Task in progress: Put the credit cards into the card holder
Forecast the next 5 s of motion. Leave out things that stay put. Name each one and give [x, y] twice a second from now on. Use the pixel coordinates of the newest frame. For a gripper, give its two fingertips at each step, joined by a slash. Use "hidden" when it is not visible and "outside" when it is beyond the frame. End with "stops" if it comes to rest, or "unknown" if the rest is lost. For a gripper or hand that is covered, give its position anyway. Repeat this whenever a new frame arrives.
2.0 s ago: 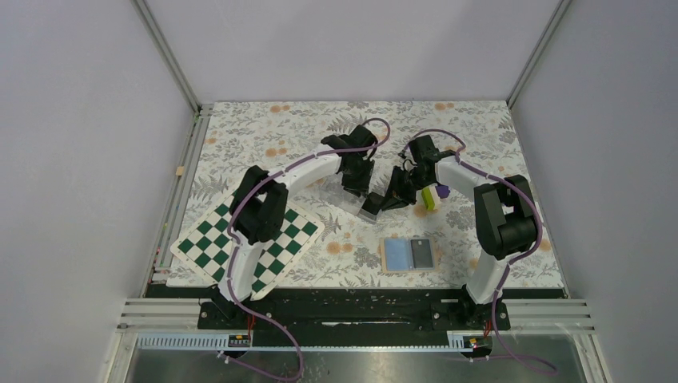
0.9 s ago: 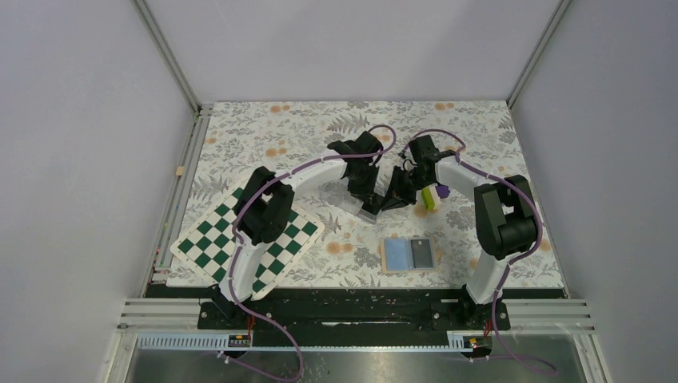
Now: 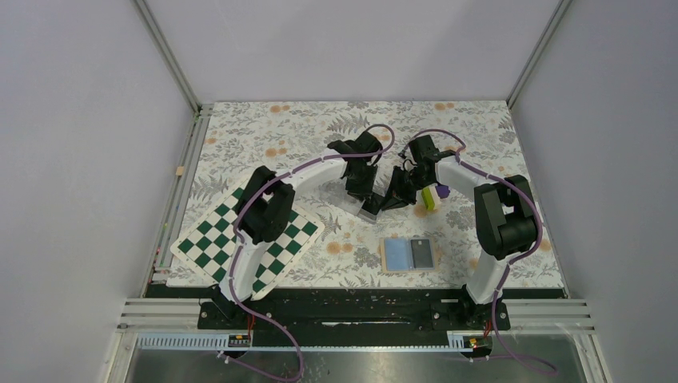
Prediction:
black credit card: [374, 202] [374, 202] [374, 202] [374, 201] [373, 199] [370, 201] [365, 213] [372, 205] [394, 218] [420, 237] [420, 243]
robot's left gripper: [363, 200]/[369, 201] [367, 200]/[369, 201] [368, 199]/[368, 199] [374, 197]/[375, 197] [376, 204]/[377, 204] [364, 181]/[365, 181] [362, 214]/[362, 213] [368, 207]/[368, 207] [351, 230]/[364, 222] [363, 251]/[377, 245] [364, 252]/[378, 246]
robot's right gripper: [381, 208]/[381, 209] [381, 208]/[381, 209] [381, 208]/[381, 209] [381, 208]/[381, 209] [381, 208]/[381, 209] [380, 196]/[395, 203] [380, 212]/[385, 218] [374, 204]/[374, 205] [397, 217]/[397, 217] [422, 236]/[422, 236] [422, 242]/[422, 242]

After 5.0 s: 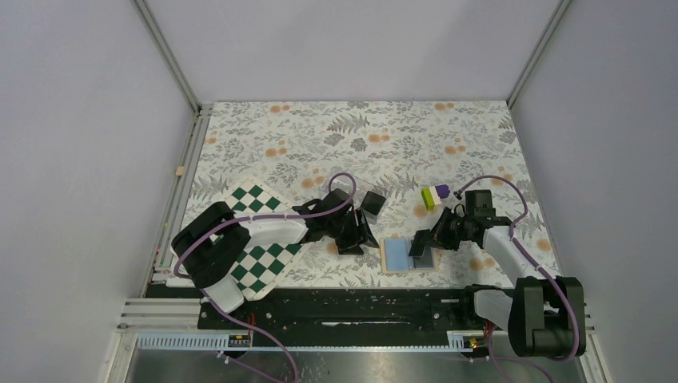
black credit card: [420, 243] [408, 248] [403, 247] [400, 250] [398, 252] [400, 255] [398, 258] [398, 260] [391, 260] stops
tan card holder with blue pockets: [409, 254] [400, 255] [399, 254] [399, 254] [399, 254] [400, 257] stops
robot's right gripper: [421, 242]/[421, 242] [410, 246]/[410, 246] [405, 246]/[405, 246] [402, 251]/[402, 251] [400, 252]/[400, 252] [403, 255]/[403, 255] [397, 257]/[397, 257] [393, 256]/[404, 262] [384, 259]/[392, 264] [377, 253]/[394, 260] [390, 259]/[401, 262]

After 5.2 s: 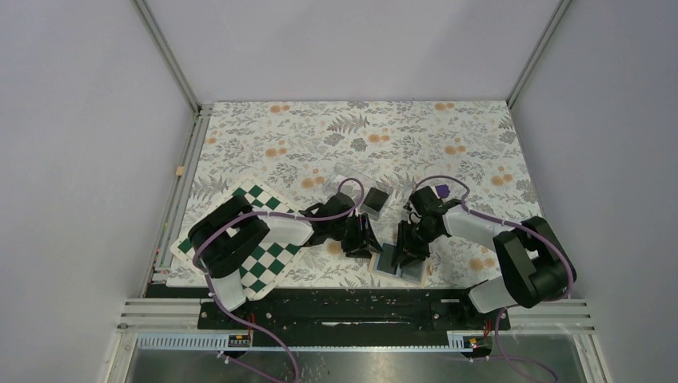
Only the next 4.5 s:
black credit card: [388, 258] [392, 259] [393, 259] [387, 257] [372, 251] hidden hidden hidden hidden hidden
tan card holder with blue pockets: [399, 262] [403, 265] [404, 266] [398, 263] [383, 256] [368, 252] [355, 251] stops
robot's left gripper: [373, 255]/[382, 251] [383, 251]/[387, 249] [386, 251]/[389, 250] [384, 254]/[387, 254] [372, 254]/[373, 254] [343, 241]/[344, 241] [344, 243]/[345, 243] [353, 247]/[368, 249] [365, 260]/[380, 259] [359, 251]/[371, 248]
robot's right gripper: [393, 264]/[399, 266] [391, 265]/[397, 267] [391, 265]/[397, 267] [389, 264]/[396, 266] [381, 250]/[397, 255] [375, 248]/[394, 252] [377, 253]/[389, 254] [382, 255]/[383, 255] [377, 253]/[378, 253] [371, 252]/[373, 252]

